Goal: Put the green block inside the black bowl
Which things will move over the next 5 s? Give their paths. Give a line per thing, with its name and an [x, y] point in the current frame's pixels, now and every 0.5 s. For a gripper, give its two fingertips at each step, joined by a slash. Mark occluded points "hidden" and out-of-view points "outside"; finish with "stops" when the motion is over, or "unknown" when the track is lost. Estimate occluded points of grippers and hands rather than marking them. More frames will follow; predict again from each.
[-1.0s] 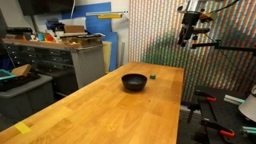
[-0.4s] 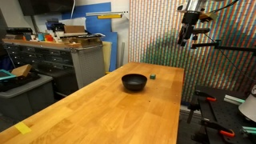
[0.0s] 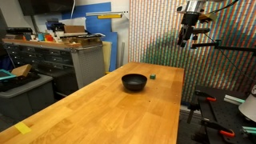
green block: [153, 76] [153, 76] [153, 76] [153, 76] [153, 76] [153, 76] [153, 76] [153, 76] [152, 75] [151, 71] [146, 69]
gripper: [178, 45]/[182, 47] [173, 49]/[176, 51] [166, 55]/[166, 58] [160, 61]/[160, 64] [157, 67]/[156, 71] [154, 71]/[153, 74] [154, 74]/[152, 78] [152, 77]/[151, 78] [151, 75]/[150, 77] [150, 71]/[149, 73] [145, 68]/[144, 71]

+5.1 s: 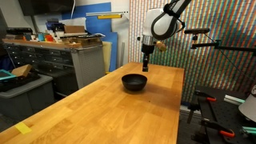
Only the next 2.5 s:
green block: [145, 69] [142, 75] [139, 82] [135, 85] stops
gripper: [144, 68]/[144, 71] [140, 73]/[141, 76] [137, 80]/[138, 84] [133, 82]/[133, 85] [133, 77]/[133, 82] [136, 72]/[134, 77]

